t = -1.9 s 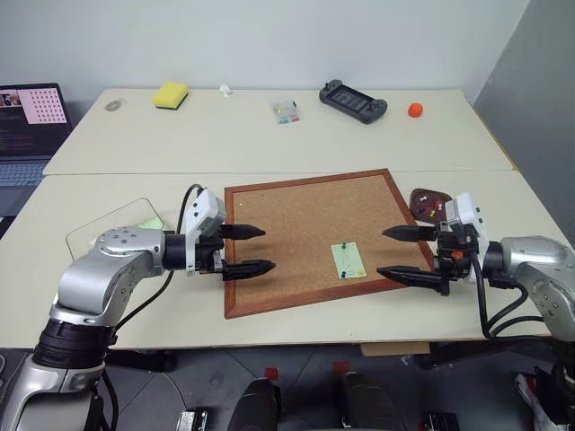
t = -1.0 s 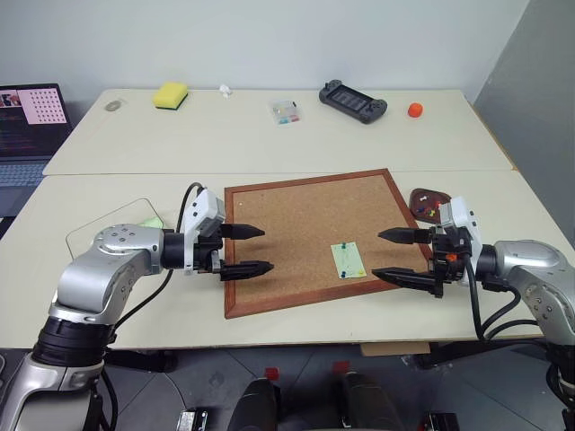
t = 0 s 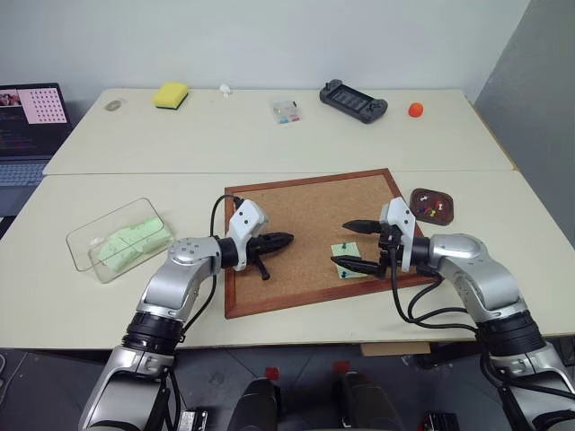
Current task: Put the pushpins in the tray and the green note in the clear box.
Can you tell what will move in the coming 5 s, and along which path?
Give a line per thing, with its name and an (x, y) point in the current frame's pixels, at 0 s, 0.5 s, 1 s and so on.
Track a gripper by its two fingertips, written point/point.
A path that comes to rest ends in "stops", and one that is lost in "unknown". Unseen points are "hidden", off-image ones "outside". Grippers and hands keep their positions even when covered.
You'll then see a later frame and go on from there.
green pushpin: (344, 245) (344, 245) (344, 245) (344, 245) hidden hidden hidden hidden hidden hidden (427, 207)
right gripper: (341, 225)/(330, 258) (332, 226)/(322, 258) (332, 235)/(327, 250) (332, 236)/(331, 241) (334, 228)/(333, 231) (362, 217)/(362, 220) (408, 203)/(407, 206) (426, 196)/(422, 202) (428, 192)/(414, 205) (412, 199)/(396, 221) (369, 240)/(364, 273)

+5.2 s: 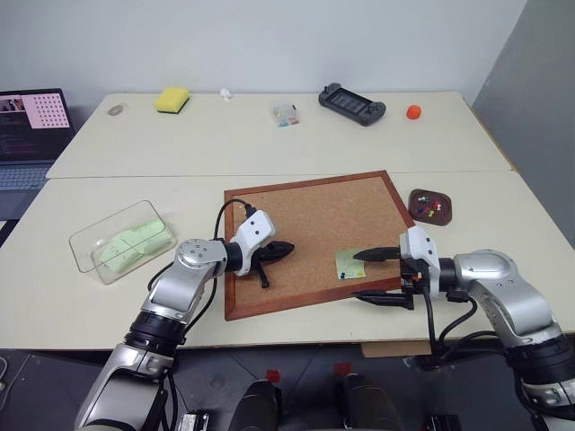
yellow pushpin: (360, 272) hidden hidden hidden hidden hidden hidden hidden (420, 205) stops
right gripper: (352, 257)/(351, 294) (351, 262)/(350, 286) (351, 267)/(351, 276) (364, 255)/(364, 258) (395, 221)/(395, 223) (427, 186)/(426, 189) (429, 192)/(419, 200) (429, 181)/(405, 198) (358, 259)/(360, 300) (331, 260)/(331, 291) (330, 260)/(328, 273)

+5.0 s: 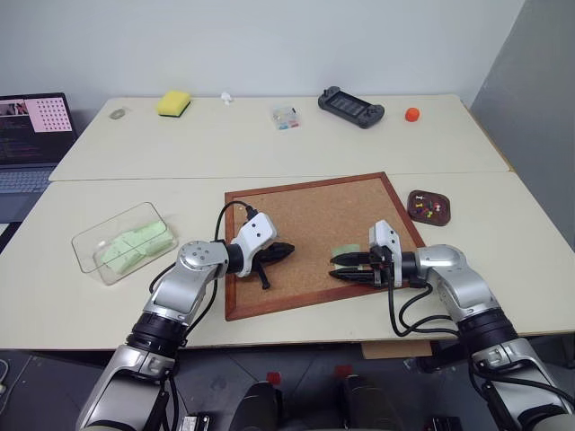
blue pushpin: hidden hidden (343, 274) (343, 274) hidden hidden hidden (336, 256) (327, 258) hidden hidden
green paper note: (348, 261) (348, 262) (347, 261) (347, 260) (352, 259) (355, 239) (347, 240) (339, 240) (329, 238) (322, 237) (318, 242)
left gripper: (295, 246)/(294, 249) (295, 247)/(294, 250) (295, 247)/(294, 250) (294, 247)/(293, 250) (295, 247)/(294, 250) (298, 245)/(298, 249) (308, 239)/(312, 245) (318, 233)/(326, 242) (324, 231)/(333, 241) (326, 234)/(330, 239) (328, 236)/(328, 238)
right gripper: (330, 260)/(328, 273) (333, 270)/(333, 273) (334, 266)/(333, 278) (335, 269)/(335, 277) (338, 268)/(338, 271) (340, 252)/(340, 255) (332, 253)/(333, 257) (324, 254)/(325, 259) (316, 254)/(316, 259) (314, 246)/(314, 250) (316, 236)/(316, 240)

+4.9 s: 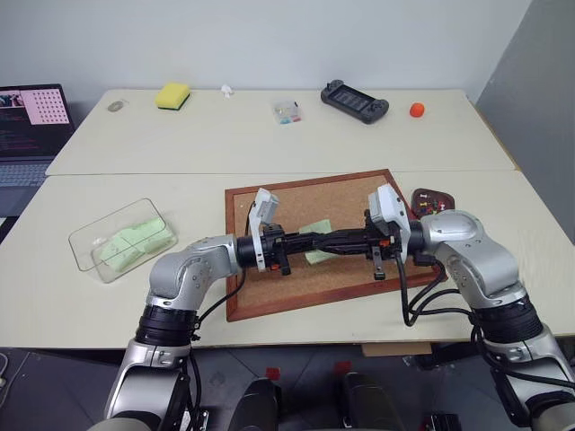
green paper note: (318, 242) (319, 245) (341, 222) (338, 226) (336, 227) (336, 226) (335, 226) (335, 227) (334, 228) (300, 224) (198, 200)
left gripper: (327, 235)/(328, 238) (330, 238)/(331, 241) (352, 211)/(353, 214) (349, 215)/(350, 218) (348, 217)/(349, 219) (348, 215)/(349, 218) (346, 215)/(347, 218) (346, 216)/(347, 219) (345, 217)/(346, 220) (309, 213)/(310, 216) (199, 189)/(202, 192)
right gripper: (313, 242)/(313, 245) (331, 215)/(331, 218) (417, 181)/(416, 184) (425, 191)/(424, 194) (426, 192)/(422, 195) (428, 192)/(420, 197) (430, 194)/(421, 199) (433, 178)/(429, 181) (445, 187)/(419, 196) (407, 193)/(380, 228) (326, 203)/(314, 256)

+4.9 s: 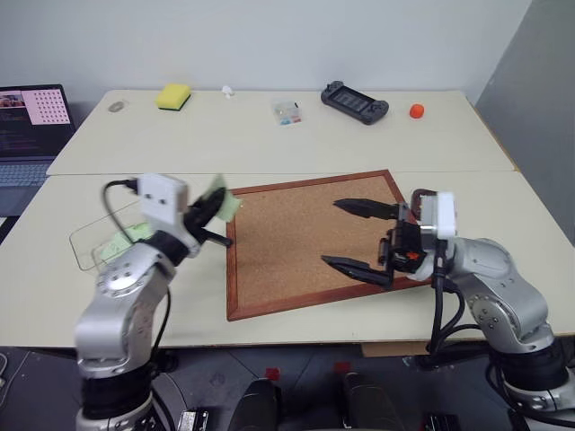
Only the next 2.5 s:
green paper note: (220, 199) (108, 205) (93, 216) hidden hidden (115, 244)
left gripper: (224, 188)/(226, 190) (102, 197)/(106, 198) (84, 209)/(112, 197) (66, 230)/(113, 209) (50, 238)/(109, 221) (48, 209)/(120, 193)
right gripper: (333, 203)/(321, 257) (298, 204)/(289, 253) (302, 202)/(291, 250) (304, 200)/(291, 246) (303, 198)/(289, 243) (312, 191)/(294, 232)

